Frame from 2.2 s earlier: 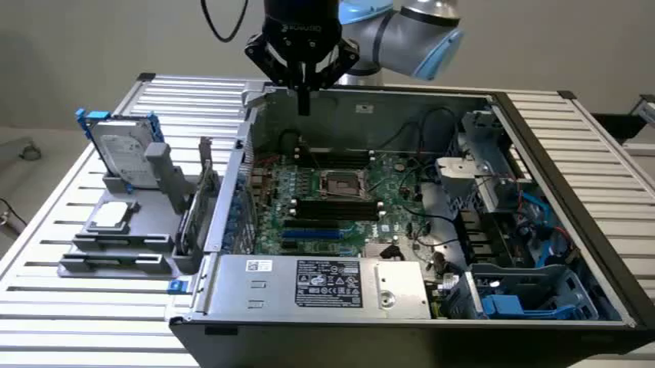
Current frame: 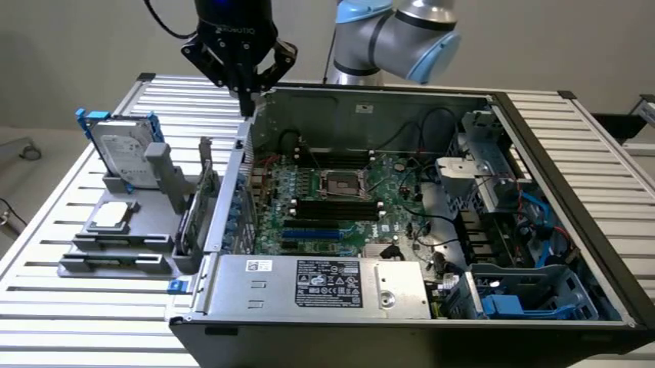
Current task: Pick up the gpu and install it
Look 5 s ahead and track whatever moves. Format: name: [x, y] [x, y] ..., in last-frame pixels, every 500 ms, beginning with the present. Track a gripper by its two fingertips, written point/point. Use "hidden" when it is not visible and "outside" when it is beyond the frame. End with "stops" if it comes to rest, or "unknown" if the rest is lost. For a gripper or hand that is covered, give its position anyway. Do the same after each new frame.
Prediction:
gripper: [248, 112]/[248, 112] [231, 115]/[230, 115] [214, 118]/[214, 118] [203, 121]/[203, 121] [197, 124]/[197, 124] [193, 127]/[193, 127] [191, 128]/[191, 128] [191, 128]/[191, 128] [193, 128]/[190, 128] [201, 129]/[181, 127] [203, 132]/[178, 129]

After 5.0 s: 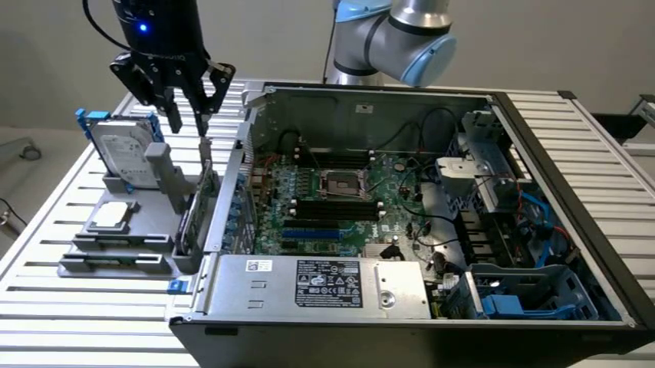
gripper: [203, 132]/[178, 129] [200, 140]/[175, 137] [199, 148]/[174, 145] [198, 155]/[174, 153] [198, 162]/[173, 160] [198, 168]/[173, 167] [194, 174]/[169, 174] [189, 179]/[164, 178] [191, 183]/[167, 183] [194, 187]/[171, 187] [198, 188]/[175, 188]

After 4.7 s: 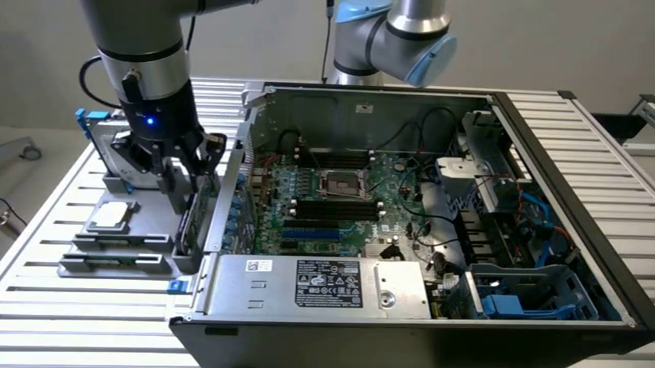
gripper: [196, 188]/[172, 187] [200, 189]/[177, 189] [197, 192]/[174, 193] [199, 196]/[176, 196] [201, 199]/[178, 199] [203, 201]/[180, 201] [203, 201]/[181, 201] [204, 201]/[182, 202] [202, 202]/[184, 202] stops

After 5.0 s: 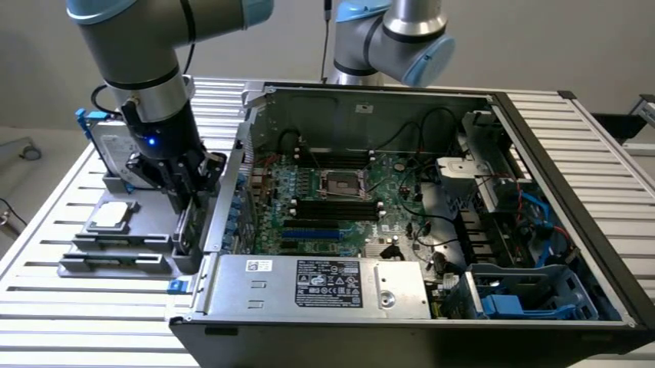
graphics card with metal bracket: [192, 209] [191, 208] [191, 207] [189, 201] [187, 193] [185, 185] [184, 175] [183, 165] [182, 154] [186, 142] [196, 128]
gripper: [198, 203]/[187, 203] [198, 203]/[187, 203] [197, 201]/[186, 201] [196, 197]/[185, 197] [193, 187]/[181, 187] [189, 176]/[177, 176] [185, 165]/[173, 164] [182, 152]/[169, 152] [183, 139]/[170, 139] [192, 125]/[178, 125] [202, 111]/[188, 110]

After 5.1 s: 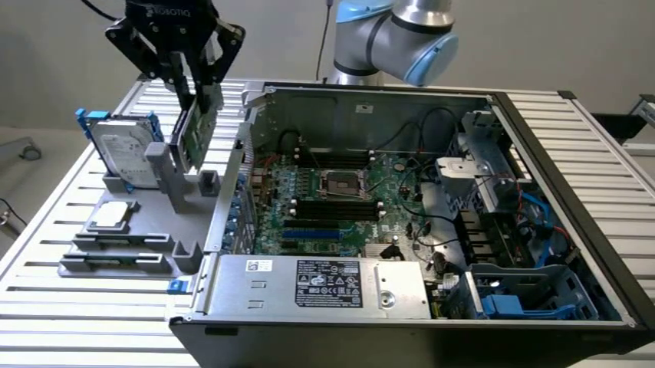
graphics card with metal bracket: [198, 126] [211, 116] [227, 111] [246, 114] [266, 116] [285, 118] [305, 121] [318, 124] [332, 128] [343, 131] [343, 131]
gripper: [204, 108]/[190, 107] [218, 95]/[204, 94] [236, 90]/[221, 89] [255, 90]/[240, 89] [274, 91]/[259, 90] [294, 93]/[280, 92] [313, 100]/[299, 99] [332, 106]/[318, 105] [347, 111]/[333, 110] stops

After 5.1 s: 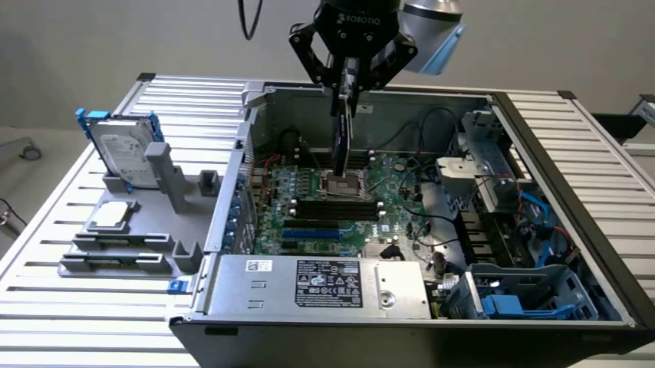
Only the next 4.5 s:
graphics card with metal bracket: [343, 131] [343, 131] [343, 132] [345, 134] [346, 136] [348, 138] [348, 141] [349, 143] stops
gripper: [347, 112]/[334, 111] [347, 112]/[334, 111] [347, 112]/[334, 111] [347, 113]/[334, 113] [347, 116]/[334, 116] [347, 119]/[335, 120] [347, 122]/[335, 124] [346, 125]/[335, 128] [346, 129]/[335, 133] [346, 132]/[336, 136]

